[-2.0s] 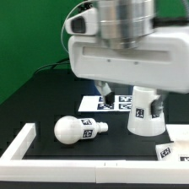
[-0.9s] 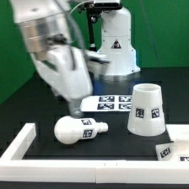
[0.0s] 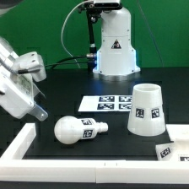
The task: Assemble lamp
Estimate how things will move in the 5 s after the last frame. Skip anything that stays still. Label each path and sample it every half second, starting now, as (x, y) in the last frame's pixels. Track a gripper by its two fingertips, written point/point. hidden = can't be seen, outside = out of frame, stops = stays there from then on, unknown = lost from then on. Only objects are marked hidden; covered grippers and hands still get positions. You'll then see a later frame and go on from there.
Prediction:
white lamp bulb: (79, 129) (79, 129) (79, 129) (79, 129) (79, 129) (79, 129) (79, 129) (80, 130) (82, 132) (84, 133) (85, 133)
gripper: (42, 101)/(44, 115) (41, 107)/(41, 121) (45, 110)/(43, 123) (51, 115)/(52, 126) (57, 119)/(60, 131) (58, 115)/(57, 125) (56, 114)/(55, 125) (58, 123)/(55, 136) (69, 126)/(68, 141) (78, 129)/(78, 145) (77, 131)/(77, 143)

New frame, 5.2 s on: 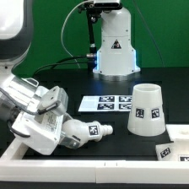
white lamp bulb: (85, 133) (89, 105) (107, 94) (142, 72) (164, 70) (177, 66) (183, 68) (187, 70) hidden hidden (187, 72)
gripper: (77, 131)/(77, 143) (83, 103)/(87, 111) (97, 97)/(104, 103) (129, 74)/(141, 75) (160, 60)/(183, 62) (169, 63)/outside (180, 63)/outside (187, 65)/outside outside outside outside

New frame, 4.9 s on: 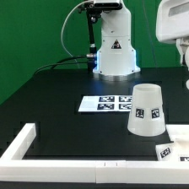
white lamp bulb: (187, 72) (187, 72) (173, 66) (158, 60) (144, 55) (129, 50) (143, 50) (132, 62) (174, 60) (179, 66) (185, 84)
gripper: outside (187, 65)/outside (162, 62)/outside (129, 53)/(164, 48) (134, 48)/(170, 40) (120, 46)/(155, 40) (136, 44)/(172, 36) (111, 54)/(145, 48) (164, 64)/outside (167, 62)/outside (170, 88)/outside

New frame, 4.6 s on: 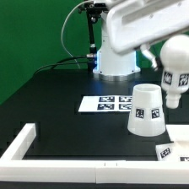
white lamp bulb: (177, 68) (186, 88) (187, 94) (186, 98) (186, 103) (185, 105) (182, 106) (179, 106) stops
gripper: (162, 69)/outside (175, 90)/outside (175, 93)/outside (172, 97)/outside (174, 102)/outside (172, 103)/outside (168, 105)/outside (155, 89)/outside (160, 86)/outside (152, 80)/outside (155, 81)/outside

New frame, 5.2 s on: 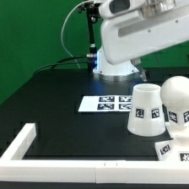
white lamp bulb: (179, 106) (180, 106) (181, 106) (182, 106) (184, 105) (186, 105) (186, 103) (187, 102) (187, 103) (187, 105) (187, 105)
gripper: (150, 78)/(187, 66) (167, 62)/outside (168, 79)/outside (170, 92)/outside (170, 98)/outside (173, 98)/outside (174, 97)/outside (175, 90)/outside (180, 89)/outside outside (183, 90)/outside

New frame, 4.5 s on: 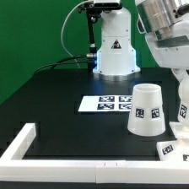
white lamp bulb: (187, 105) (187, 105) (187, 106) (187, 107) (187, 107) (186, 107) (184, 107) stops
gripper: outside (183, 90)/outside (177, 92)/outside (174, 94)/outside (172, 107)/outside (175, 106)/outside (172, 103)/outside (180, 100)/outside (179, 99)/outside (163, 98)/outside (160, 95)/outside

